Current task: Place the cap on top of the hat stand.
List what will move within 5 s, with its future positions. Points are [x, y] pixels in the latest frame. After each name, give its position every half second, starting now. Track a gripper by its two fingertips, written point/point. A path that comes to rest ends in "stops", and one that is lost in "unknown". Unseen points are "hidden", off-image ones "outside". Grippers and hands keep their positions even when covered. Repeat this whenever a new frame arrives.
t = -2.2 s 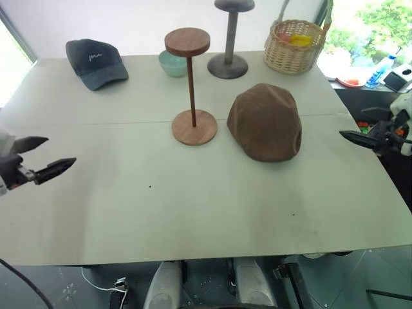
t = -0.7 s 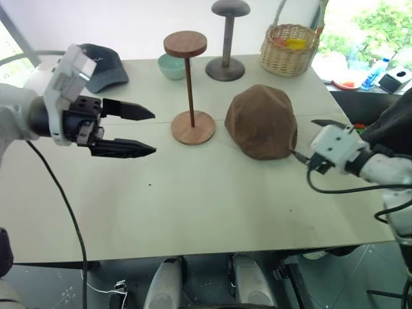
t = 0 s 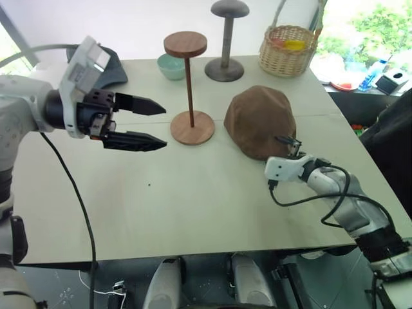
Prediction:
brown flat cap: [260, 123] [251, 89] [240, 46] [229, 3] [190, 28] [176, 57] [179, 60] [184, 63] [186, 64] [183, 63] [181, 62]
left gripper: [166, 111]/[167, 144] [143, 93]/[150, 123] [113, 70]/[128, 98] [84, 47]/[106, 73] [72, 40]/[96, 63] [67, 35]/[92, 57] [107, 45]/[127, 74] [152, 56]/[166, 96] [182, 61]/[191, 105] [197, 69]/[204, 113] [201, 73]/[205, 105]
right gripper: [275, 137]/[267, 159] [266, 96]/[260, 114] [256, 48]/[252, 60] [246, 0]/[245, 6] [215, 30]/[216, 39] [201, 65]/[205, 75] [239, 63]/[239, 81] [288, 58]/[283, 87] [305, 64]/[301, 93] [303, 59]/[298, 87] [299, 58]/[292, 87]

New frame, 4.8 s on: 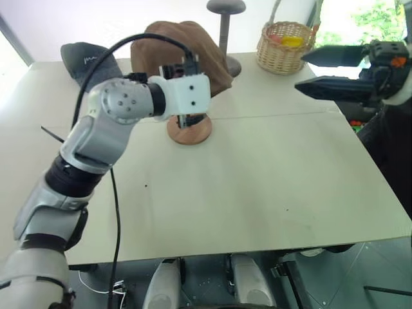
brown flat cap: [180, 62] [182, 63] [177, 55] [170, 59] [173, 62] [181, 65] [190, 69] [188, 69] [188, 68] [185, 66] [183, 59]
left gripper: [201, 75]/[207, 115] [201, 70]/[203, 89] [180, 48]/[181, 58] [167, 61]/[165, 71] [159, 72]/[159, 89] [155, 72]/[161, 103] [151, 72]/[163, 117] [171, 80]/[178, 112] [198, 82]/[198, 103] [202, 87]/[199, 96] [170, 69]/[166, 80]
right gripper: [300, 58]/[294, 86] [297, 58]/[290, 88] [294, 65]/[288, 95] [296, 55]/[290, 86] [297, 47]/[292, 77] [296, 47]/[291, 76] [295, 47]/[290, 75] [293, 47]/[286, 74] [290, 47]/[283, 73] [294, 44]/[284, 70] [294, 44]/[286, 71]

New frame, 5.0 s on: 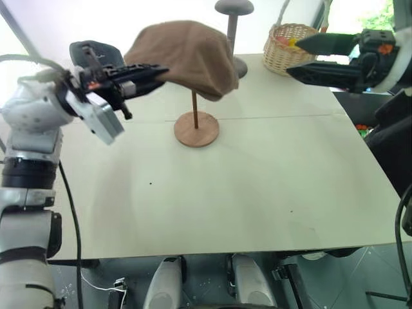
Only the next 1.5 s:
brown flat cap: [183, 59] [185, 74] stops
left gripper: [170, 69]/[166, 80] [167, 94]/[165, 108] [145, 103]/[149, 140] [88, 88]/[104, 115]
right gripper: [294, 44]/[286, 71] [294, 42]/[286, 69] [292, 40]/[284, 66] [285, 50]/[281, 77]

